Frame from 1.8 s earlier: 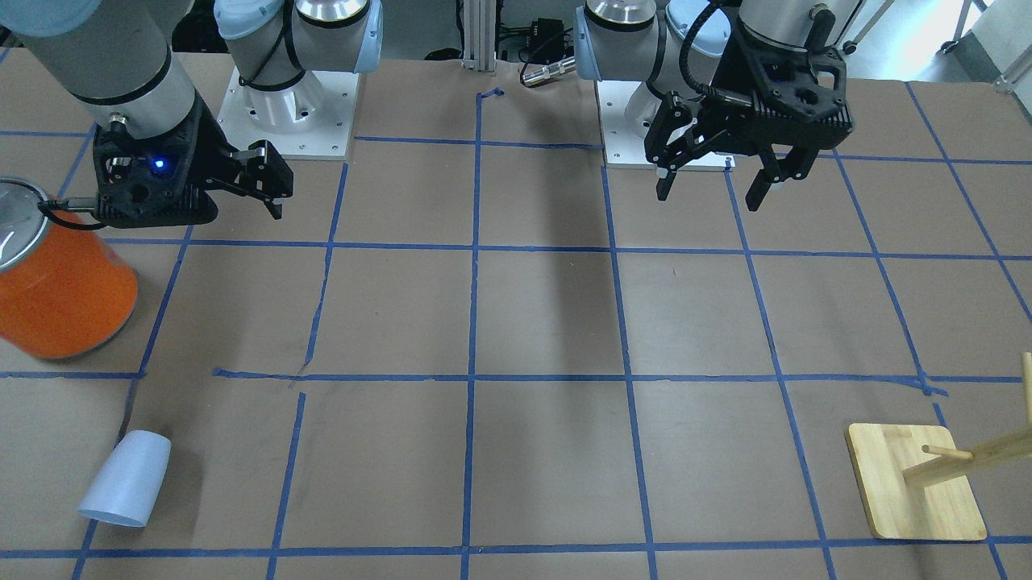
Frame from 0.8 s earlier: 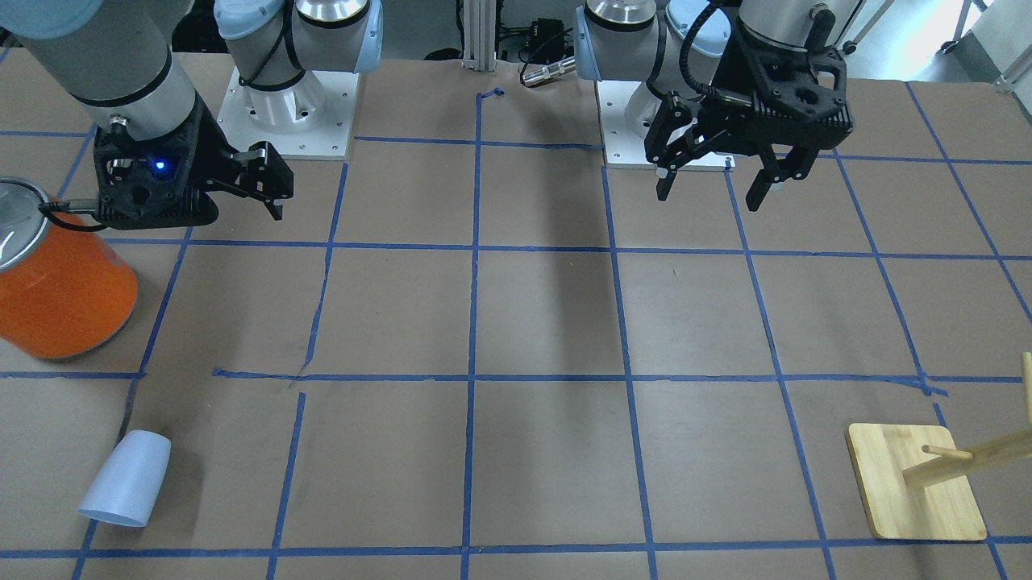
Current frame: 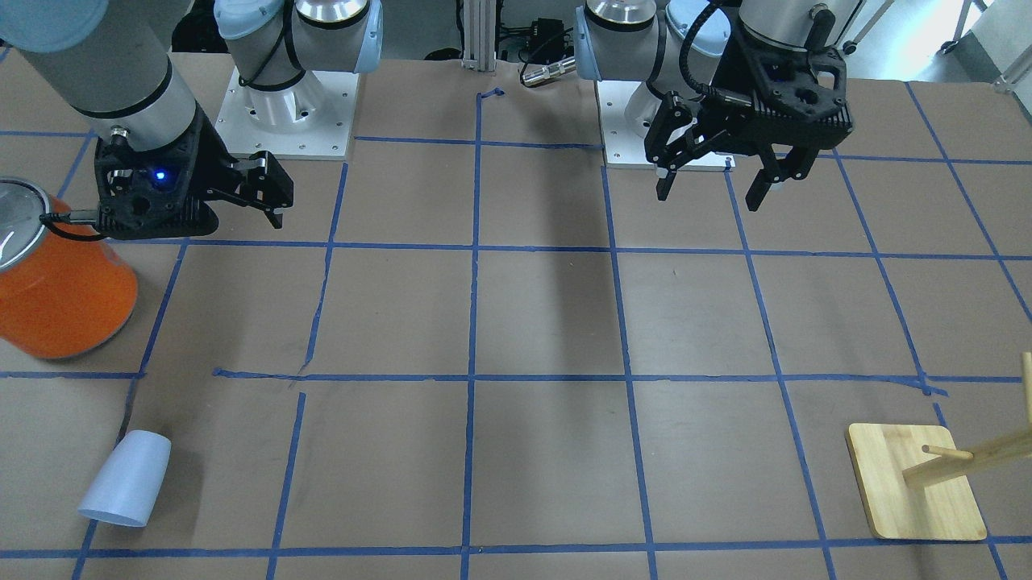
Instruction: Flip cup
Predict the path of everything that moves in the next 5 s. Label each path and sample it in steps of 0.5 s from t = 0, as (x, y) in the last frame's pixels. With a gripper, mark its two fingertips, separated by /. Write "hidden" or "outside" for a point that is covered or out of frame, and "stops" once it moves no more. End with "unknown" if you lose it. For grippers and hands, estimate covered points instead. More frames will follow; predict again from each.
light blue cup: (127, 478) (127, 478) (127, 478) (127, 478) (129, 480) (139, 487) (150, 494) (309, 472) (469, 448) (516, 421) (539, 410)
robot's right gripper: (276, 223)/(196, 229) (235, 294)/(152, 294) (192, 385)/(115, 373) (168, 451)/(99, 433) (160, 480)/(96, 460) (158, 485)/(106, 469) (195, 481)/(135, 479) (369, 443)/(317, 475) (470, 420)/(454, 468) (526, 394)/(523, 439) (536, 387)/(534, 431)

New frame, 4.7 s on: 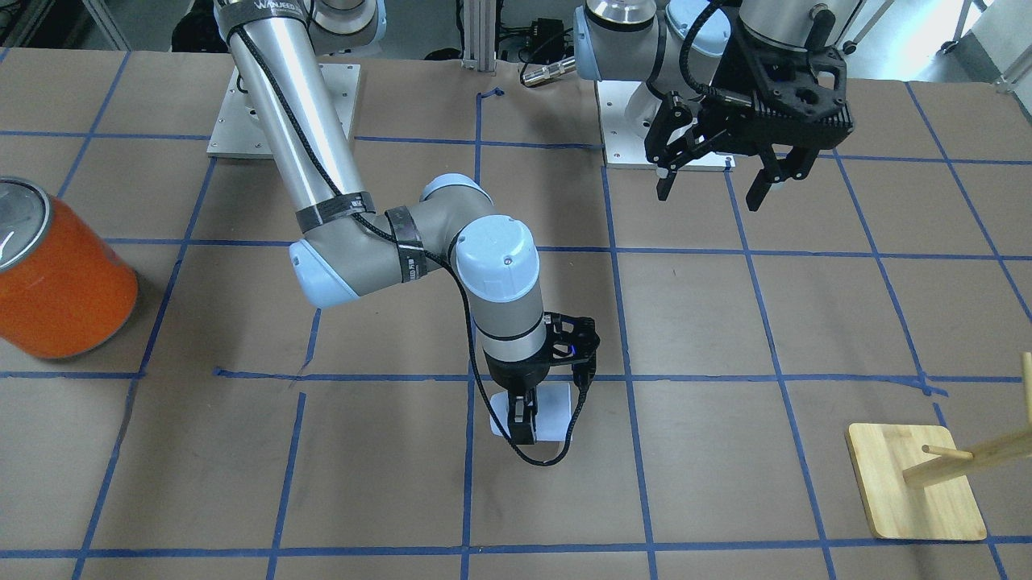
light blue cup: (532, 412) (543, 409) (553, 406) (558, 404) (558, 404) (558, 404) (558, 404) (558, 404) (557, 404) (555, 403) (580, 408)
robot's left gripper: (743, 207)/(663, 200) (746, 204)/(666, 198) (747, 201)/(668, 195) (751, 200)/(674, 196) (742, 277)/(672, 265) (655, 378)/(602, 360) (612, 408)/(570, 392) (579, 408)/(546, 394) (567, 406)/(540, 398) (549, 405)/(544, 404) (578, 411)/(576, 412)
robot's right gripper: (531, 391)/(529, 435) (536, 385)/(534, 430) (537, 377)/(535, 431) (497, 379)/(469, 430) (377, 341)/(303, 358) (288, 281)/(208, 278) (277, 250)/(196, 241) (257, 257)/(177, 243) (231, 251)/(150, 235) (229, 233)/(145, 219) (237, 237)/(157, 225)

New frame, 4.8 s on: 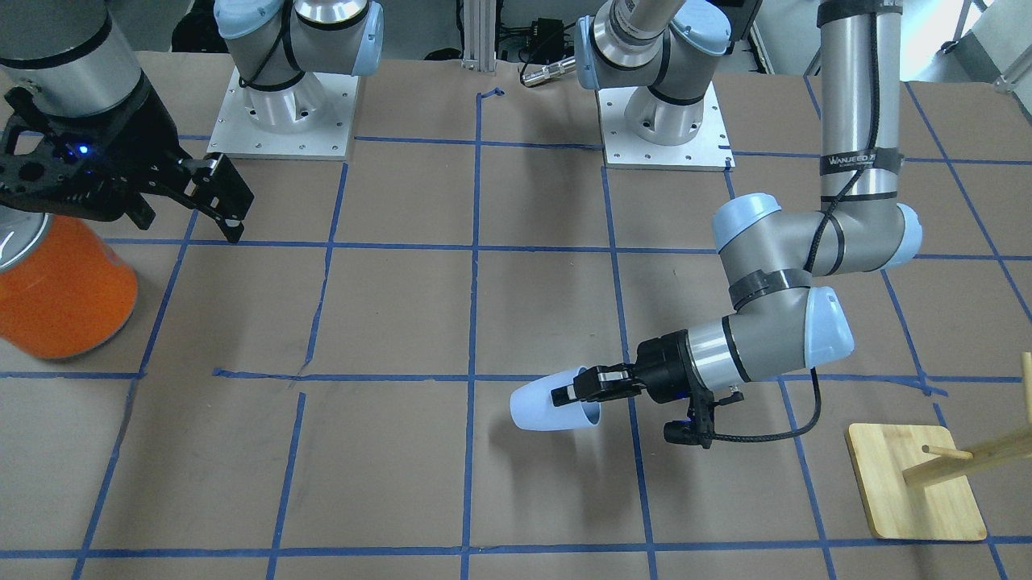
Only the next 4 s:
light blue cup: (555, 403) (620, 416) (685, 429) (750, 443) stops
robot's left gripper: (554, 406)/(552, 406) (631, 419)/(629, 419) (704, 427)/(701, 428) (733, 433)/(729, 434) (740, 434)/(725, 435) (755, 406)/(696, 407) (754, 294)/(670, 292) (756, 192)/(670, 189) (752, 177)/(667, 173)
robot's right gripper: (235, 236)/(153, 223) (244, 237)/(166, 224) (249, 235)/(173, 222) (251, 234)/(175, 221) (251, 234)/(175, 221) (251, 234)/(175, 221) (242, 234)/(165, 220) stops

